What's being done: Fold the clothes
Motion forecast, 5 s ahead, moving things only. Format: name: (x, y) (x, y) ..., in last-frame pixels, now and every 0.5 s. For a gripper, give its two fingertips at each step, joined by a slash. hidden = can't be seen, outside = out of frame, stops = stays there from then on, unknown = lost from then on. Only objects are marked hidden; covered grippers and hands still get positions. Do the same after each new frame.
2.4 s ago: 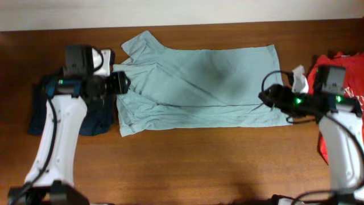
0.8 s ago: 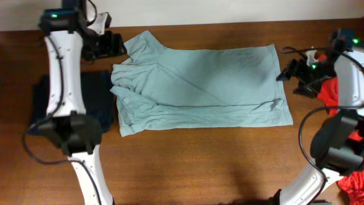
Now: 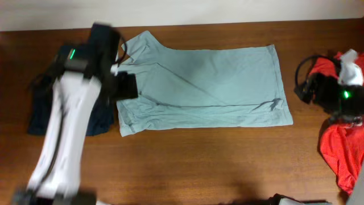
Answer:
light blue t-shirt: (199, 87) (199, 87) (199, 87) (199, 87) (198, 88) (198, 88) (199, 94) (201, 107) (201, 106) (201, 109) (201, 118)
robot's left gripper: (103, 100)/(133, 95) (120, 155)/(144, 141) (118, 140)/(131, 130) (124, 132)/(124, 131) (124, 134)/(124, 134) (124, 134)/(124, 134) (123, 140)/(123, 140) (113, 149)/(113, 149) (106, 124)/(106, 124) (106, 142)/(106, 142) (100, 152)/(110, 145)
robot's right gripper: (295, 90)/(320, 103) (273, 117)/(295, 133) (268, 115)/(286, 131) (267, 115)/(287, 131) (272, 123)/(284, 134) (274, 118)/(281, 126) (279, 133)/(280, 133) (296, 141)/(297, 141) (295, 129)/(295, 129) (294, 137)/(294, 137) (289, 141)/(300, 150)

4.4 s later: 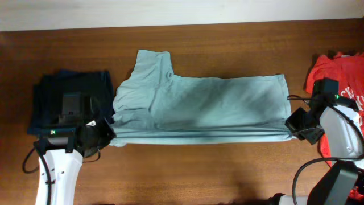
light blue t-shirt: (201, 107) (200, 118) (202, 120) (202, 120) (202, 120) (202, 120) (202, 120) (203, 120) (205, 121) (206, 123) (206, 125)
robot's left gripper: (106, 139)/(106, 139) (100, 151)/(110, 144) (98, 135)/(110, 129) (108, 81)/(124, 79) (127, 46)/(147, 50) (139, 50)/(152, 55) (142, 55)/(142, 55) (153, 54)/(153, 54) (148, 68)/(148, 68) (133, 74)/(133, 74) (133, 76)/(133, 76)
robot's right gripper: (294, 135)/(294, 135) (292, 142)/(297, 146) (285, 129)/(302, 142) (281, 80)/(298, 91) (278, 70)/(296, 80) (278, 74)/(296, 85) (287, 62)/(304, 70) (276, 73)/(290, 80) (281, 81)/(281, 81) (293, 82)/(294, 82) (296, 87)/(296, 87)

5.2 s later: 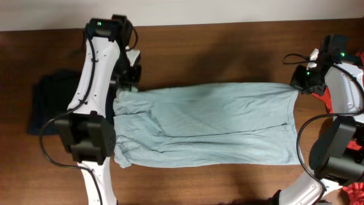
light blue t-shirt: (206, 125) (206, 132) (205, 135) stops
robot's left gripper: (131, 91)/(131, 91) (129, 112)/(129, 112) (113, 119)/(113, 119) (113, 122)/(114, 122) (97, 109)/(113, 109) (82, 75)/(108, 73) (85, 76)/(113, 74) (85, 75)/(113, 74) (88, 75)/(115, 73) (74, 70)/(105, 68) (46, 71)/(79, 65)
robot's right gripper: (296, 87)/(296, 87) (296, 104)/(297, 104) (308, 110)/(308, 110) (303, 110)/(316, 116) (296, 101)/(310, 107) (283, 81)/(307, 91) (290, 107)/(308, 123) (288, 115)/(305, 129) (283, 117)/(297, 128) (283, 116)/(298, 128) (289, 126)/(308, 135)

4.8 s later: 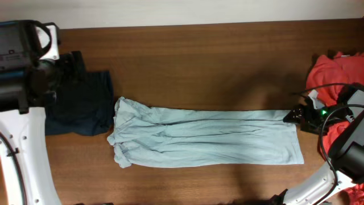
light blue t-shirt: (205, 137) (205, 137) (205, 137) (205, 137) (205, 136) (212, 133) (218, 129) (218, 128) (213, 128) stops
robot's left gripper: (54, 70)/(87, 65) (48, 71)/(79, 64) (48, 70)/(80, 64) (48, 71)/(80, 64) (49, 71)/(80, 64) (45, 67)/(77, 61) (36, 68)/(74, 61) stops
robot's right gripper: (284, 121)/(301, 130) (293, 128)/(311, 139) (286, 126)/(304, 133) (276, 126)/(287, 134) (283, 130)/(283, 130) (326, 93)/(327, 93) (262, 96)/(263, 96) (216, 108)/(216, 108) (195, 114)/(195, 113) (180, 119)/(206, 110) (210, 114)/(226, 112)

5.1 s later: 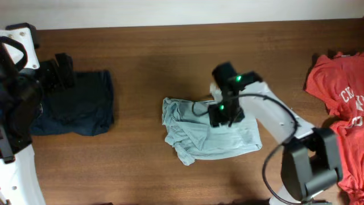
robot's left gripper: (35, 68)/(75, 61) (36, 67)/(75, 61) (37, 66)/(76, 60) (60, 61)/(98, 60) (68, 64)/(104, 63) (117, 71)/(142, 74) (156, 91)/(170, 95) (176, 120)/(182, 123) (175, 135)/(181, 138) (169, 157)/(172, 158) (178, 131)/(185, 136)
robot's right gripper: (211, 125)/(224, 122) (200, 134)/(204, 132) (191, 159)/(193, 156) (198, 127)/(201, 126) (167, 162)/(167, 161) (221, 116)/(225, 116) (226, 125)/(230, 125) (226, 131)/(228, 132) stops

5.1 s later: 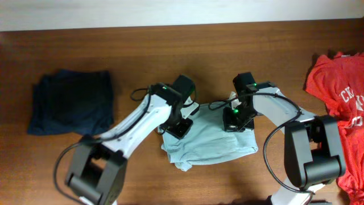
light blue t-shirt: (206, 134) (204, 133) (201, 130) (201, 130) (200, 130) (227, 127) (227, 126) (216, 131) (213, 132) (209, 134) (207, 136)
robot's left gripper: (176, 132)/(183, 136) (150, 118)/(157, 120) (150, 99)/(157, 101) (162, 100)/(171, 103) (160, 104)/(168, 107) (138, 93)/(146, 95) (127, 82)/(136, 84) stops
robot's right gripper: (226, 130)/(228, 130) (224, 130)/(228, 130) (234, 108)/(249, 114) (240, 122)/(254, 130) (234, 125)/(234, 126) (265, 113)/(265, 113) (225, 114)/(225, 114) (207, 128)/(207, 128) (216, 129)/(217, 129) (199, 131)/(200, 131) (191, 139)/(197, 137)

